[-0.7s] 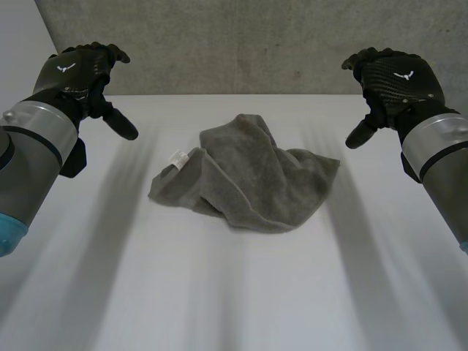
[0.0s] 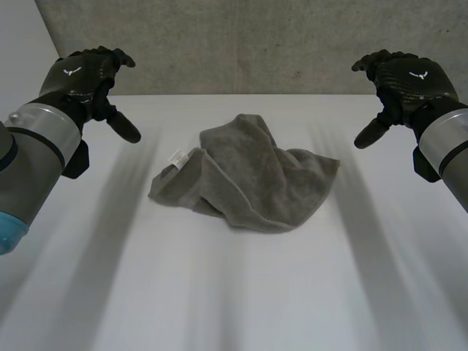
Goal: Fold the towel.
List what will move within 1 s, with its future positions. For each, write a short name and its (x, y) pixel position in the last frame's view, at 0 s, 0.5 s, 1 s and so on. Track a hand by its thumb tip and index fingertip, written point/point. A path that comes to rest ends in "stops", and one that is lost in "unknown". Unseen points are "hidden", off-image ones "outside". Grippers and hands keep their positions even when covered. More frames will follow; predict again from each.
left hand: (137, 139)/(134, 65) (182, 171)/(203, 122) (203, 177)/(220, 156)
right hand: (358, 144)/(354, 69) (343, 189)/(325, 123) (335, 216)/(314, 157)

